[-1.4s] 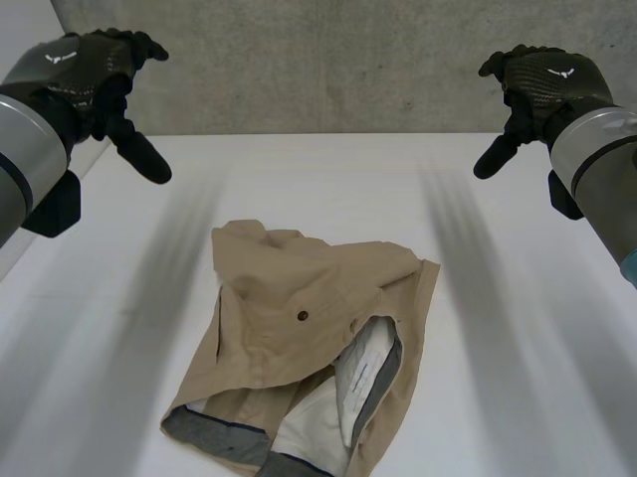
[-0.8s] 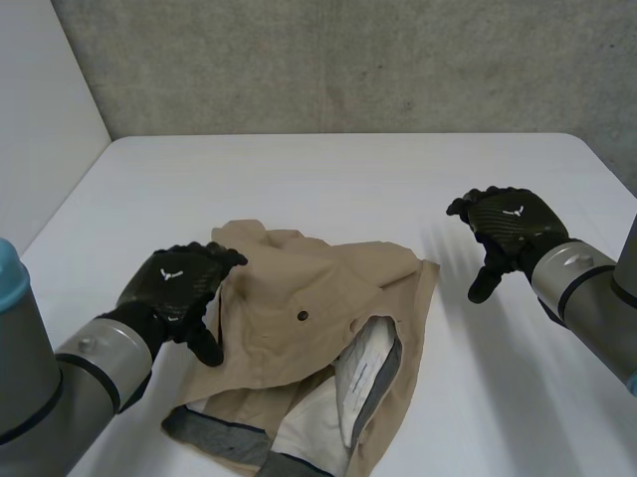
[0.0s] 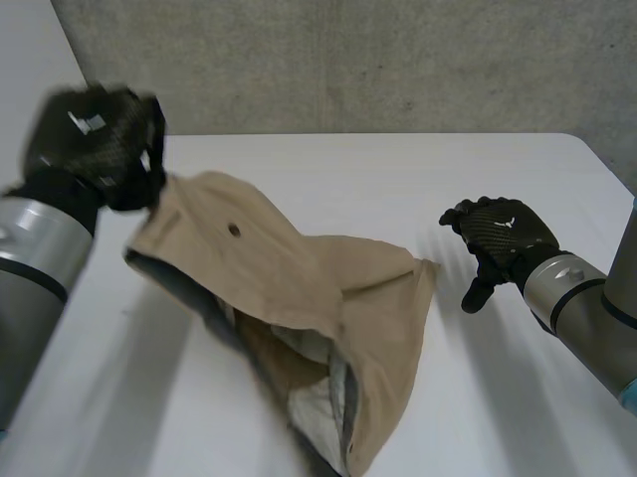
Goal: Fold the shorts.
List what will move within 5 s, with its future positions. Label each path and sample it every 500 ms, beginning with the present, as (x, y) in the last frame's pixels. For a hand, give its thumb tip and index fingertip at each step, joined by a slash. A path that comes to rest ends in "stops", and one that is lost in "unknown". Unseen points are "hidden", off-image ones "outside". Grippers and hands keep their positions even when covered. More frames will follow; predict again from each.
khaki shorts: (301, 303) (325, 297) (350, 291) (375, 285) (372, 281) (362, 257) (341, 232) (342, 213) (327, 205) (288, 262) (281, 280)
left robot hand: (156, 197)/(159, 176) (201, 205)/(209, 154) (246, 213)/(258, 133) (292, 222)/(308, 111) (273, 307)/(285, 232) (273, 370)/(283, 304) (335, 349)/(310, 260) (362, 289)/(311, 215) (267, 198)/(250, 150) (220, 231)/(222, 202) (193, 321)/(197, 246)
right robot hand: (468, 308)/(442, 222) (489, 307)/(458, 219) (510, 307)/(474, 216) (532, 306)/(491, 214) (476, 341)/(443, 276) (428, 285)/(402, 237) (375, 203)/(346, 147) (357, 181)/(328, 121) (354, 167)/(336, 112) (368, 228)/(354, 189) (380, 287)/(361, 248)

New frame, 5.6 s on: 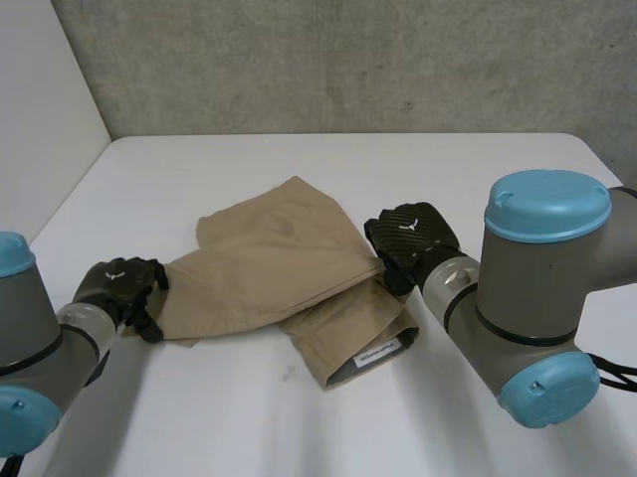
khaki shorts: (282, 281) (297, 256) (314, 184) (322, 127) (316, 227) (309, 296) (305, 336) (304, 336) (302, 333) stops
left robot hand: (157, 337)/(165, 287) (151, 236)/(154, 209) (147, 146)/(150, 117) outside (178, 268)/(187, 241) (175, 351)/(195, 305) (221, 273)/(250, 199) (240, 263)/(261, 225) (187, 278)/(204, 234) (183, 276)/(202, 224) (178, 273)/(200, 214)
right robot hand: (394, 289)/(379, 254) (426, 216)/(411, 183) (464, 139)/(440, 102) outside (441, 238)/(419, 208) (470, 352)/(436, 315) (488, 408)/(445, 366) (487, 411)/(444, 367) (486, 413)/(444, 369) (482, 406)/(441, 362) (477, 399)/(439, 355)

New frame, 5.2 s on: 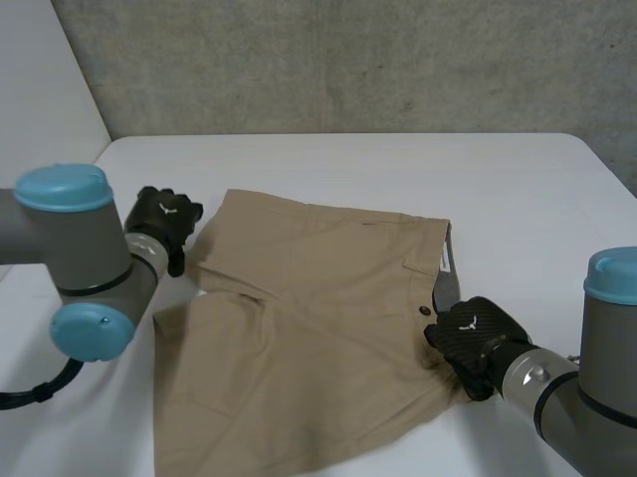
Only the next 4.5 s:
khaki shorts: (302, 331) (304, 318) (303, 319) (302, 321) (305, 323) (308, 325) (315, 321) (324, 316) (323, 303) (322, 293)
left robot hand: (176, 272)/(199, 211) (198, 388)/(217, 313) (218, 439)/(239, 374) (232, 436)/(248, 396) (239, 450)/(255, 410) (246, 464)/(263, 425) (234, 388)/(248, 356) (219, 303)/(233, 276) (220, 271)/(231, 244) (221, 244)/(230, 219)
right robot hand: (476, 396)/(438, 353) (448, 328)/(429, 303) (464, 328)/(447, 302) (485, 331)/(467, 303) (483, 330)/(466, 303) (482, 330)/(466, 303) (476, 330)/(454, 295) (468, 330)/(439, 284) (455, 293)/(431, 259) (445, 263)/(424, 240)

